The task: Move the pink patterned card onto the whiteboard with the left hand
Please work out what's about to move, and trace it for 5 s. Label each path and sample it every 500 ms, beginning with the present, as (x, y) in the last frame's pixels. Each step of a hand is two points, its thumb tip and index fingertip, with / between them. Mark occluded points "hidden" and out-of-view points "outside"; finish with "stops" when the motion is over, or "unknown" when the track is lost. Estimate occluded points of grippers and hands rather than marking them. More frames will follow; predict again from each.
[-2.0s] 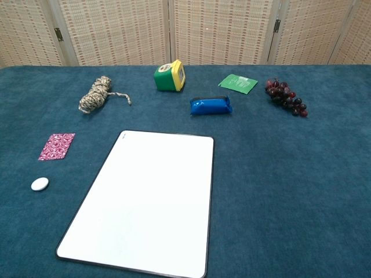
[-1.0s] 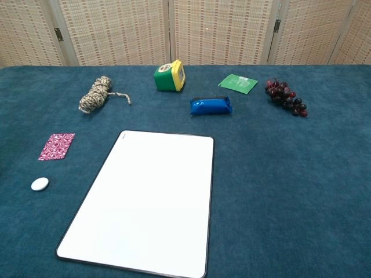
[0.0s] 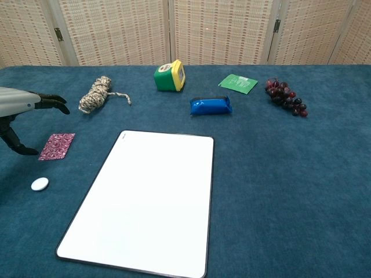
pink patterned card: (57, 147) (57, 147) (57, 147) (57, 147) (57, 147) (57, 145) (64, 137) (109, 132) (147, 153) (144, 165) (144, 167)
left robot hand: (38, 153)/(69, 113) (47, 164)/(75, 130) (45, 162)/(71, 130) (46, 163)/(70, 133) (48, 161)/(70, 133) (50, 159)/(70, 134) (58, 152)/(78, 126) (101, 147)/(126, 121) (134, 170)/(165, 142) (126, 174)/(165, 134) (80, 166)/(112, 137)

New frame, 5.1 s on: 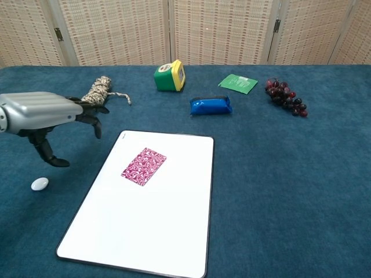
white round magnet: (40, 184) (40, 184) (40, 184) (39, 184) (40, 184) (41, 183) (46, 175) (78, 151) (133, 148) (151, 155) (150, 161)
left robot hand: (68, 164)/(99, 138) (31, 176)/(56, 155) (32, 187)/(52, 168) (35, 191)/(52, 174) (35, 191)/(49, 177) (37, 190)/(49, 178) (41, 182)/(53, 170) (73, 158)/(85, 146) (128, 155)/(140, 143) (147, 161)/(158, 150) (142, 161)/(156, 148)

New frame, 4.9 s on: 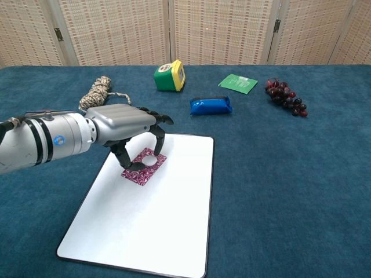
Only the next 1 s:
left robot hand: (145, 166)/(156, 155) (131, 144)/(154, 117) (22, 97)/(35, 66)

